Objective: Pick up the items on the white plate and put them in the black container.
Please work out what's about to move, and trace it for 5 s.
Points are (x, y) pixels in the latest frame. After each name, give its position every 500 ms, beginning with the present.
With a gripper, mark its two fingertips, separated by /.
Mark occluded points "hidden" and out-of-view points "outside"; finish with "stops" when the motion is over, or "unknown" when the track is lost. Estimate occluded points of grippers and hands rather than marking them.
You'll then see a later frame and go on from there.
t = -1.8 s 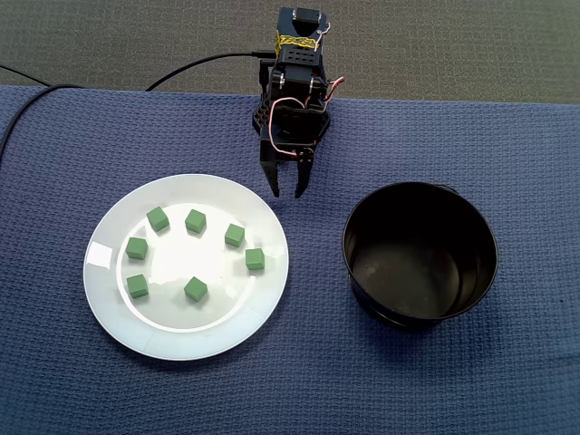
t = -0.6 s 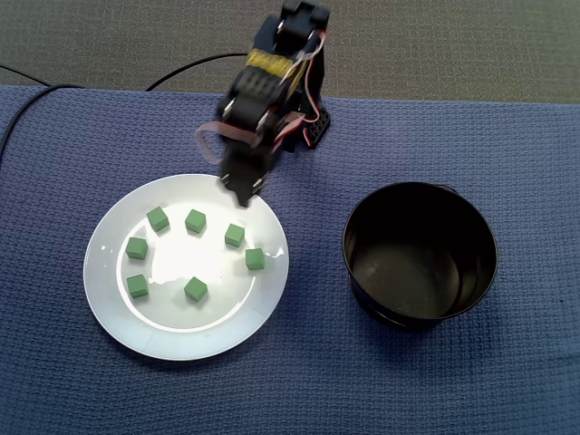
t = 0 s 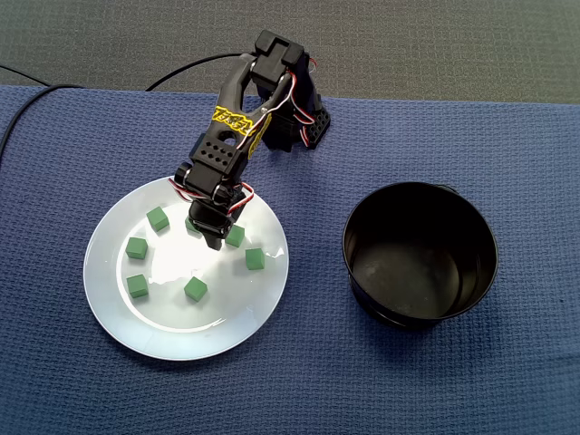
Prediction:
green cube: (235, 235) (235, 235) (237, 233) (269, 212) (328, 199) (368, 231) (400, 256) stops
gripper: (234, 212)/(224, 230) (237, 214)/(227, 234) (237, 216)/(235, 219) (230, 195)/(229, 198) (381, 198)/(384, 200) (395, 245)/(400, 248) (324, 215)/(339, 243) (231, 210)/(223, 242) (235, 229)/(229, 260) (255, 231)/(252, 255) (257, 233)/(256, 243)

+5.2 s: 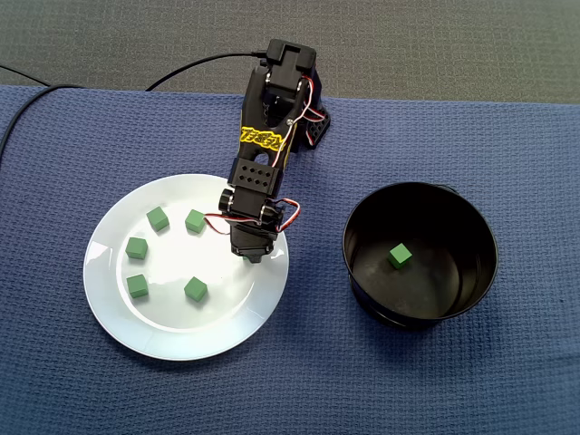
green cube: (252, 253) hidden hidden hidden (419, 245) (412, 267) (407, 280) stops
green cube: (196, 221) (196, 221) (196, 221) (196, 221) (196, 221) (196, 221) (196, 221) (196, 221) (196, 221) (196, 221) (207, 220)
gripper: (257, 233)/(256, 240) (253, 235)/(253, 238) (224, 218)/(224, 220) (371, 182)/(374, 181) (410, 239)/(413, 240) (352, 196)/(387, 218) (225, 174)/(213, 201) (202, 191)/(178, 220) (205, 196)/(184, 231) (204, 203)/(188, 232) (208, 203)/(202, 215)

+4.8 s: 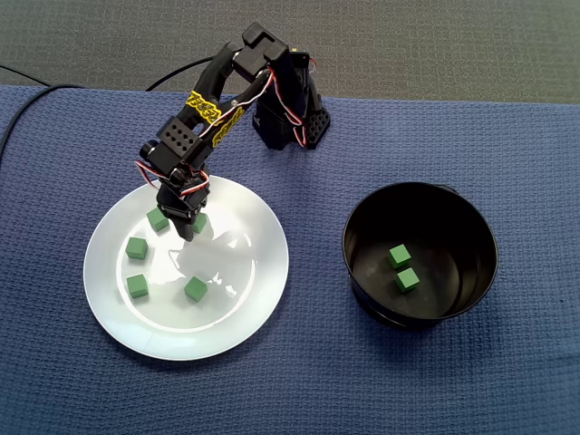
green cube: (197, 222) (223, 217) (250, 212) (276, 207) (386, 225) (387, 256) (365, 267) stops
gripper: (207, 203)/(197, 221) (208, 203)/(207, 206) (184, 214)/(183, 217) (263, 211)/(264, 212) (388, 235)/(392, 236) (388, 253)/(398, 255) (301, 225)/(340, 244) (115, 186)/(132, 219) (128, 186)/(143, 215) (136, 204)/(148, 231) (145, 211)/(154, 226)

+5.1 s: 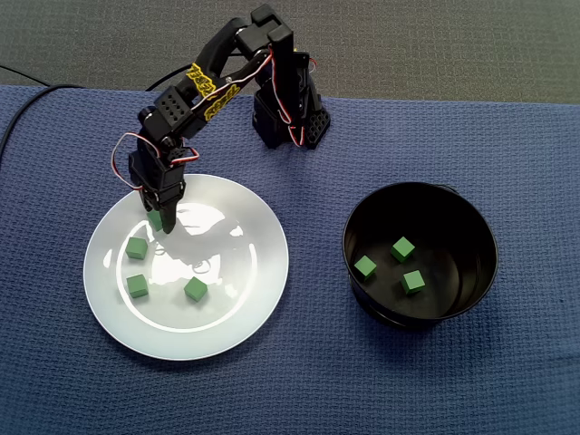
green cube: (158, 218) (149, 216) (101, 210) (309, 221) (391, 259) (400, 267) stops
gripper: (147, 211)/(153, 224) (143, 213)/(144, 216) (99, 213)/(100, 214) (354, 230)/(355, 231) (384, 241)/(388, 245) (326, 206)/(365, 230) (182, 241)/(206, 277) (178, 261)/(199, 292) (172, 273)/(195, 299) (170, 279)/(179, 289) (169, 278)/(171, 281)

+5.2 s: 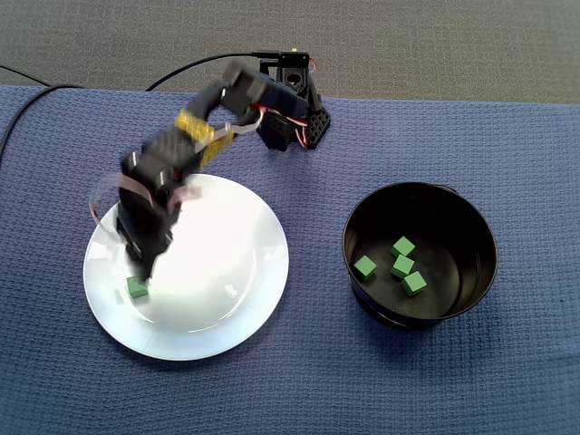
green cube: hidden (213, 211) (446, 208) (428, 244) (419, 257) stops
gripper: (137, 267)/(138, 270) (208, 181)/(209, 181) (436, 221)/(440, 219) (432, 257)/(443, 256) (350, 237)/(399, 248) (116, 197)/(158, 233) (102, 222)/(140, 249) (114, 231)/(151, 254) (110, 248)/(144, 268) (104, 253)/(124, 265) (107, 250)/(127, 263)

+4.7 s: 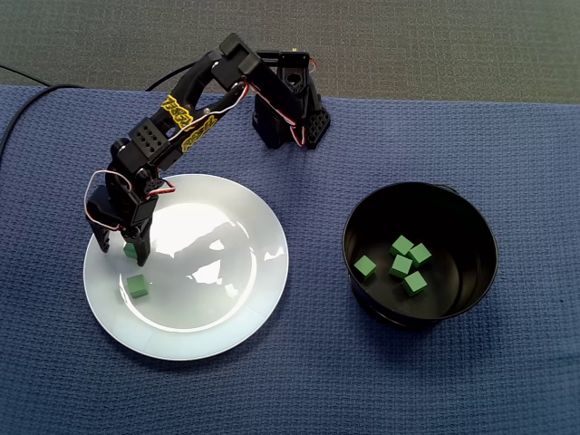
green cube: (133, 248) (133, 248) (133, 248) (151, 234) (169, 220) (236, 227) (337, 246) (438, 266) stops
gripper: (103, 254)/(121, 265) (111, 248)/(129, 262) (123, 252)/(126, 254) (125, 246)/(127, 248) (118, 217)/(118, 220) (336, 208)/(339, 207) (427, 253)/(430, 252) (381, 263)/(411, 264) (200, 273)/(238, 284) (147, 258)/(175, 265) (112, 270)/(135, 277)

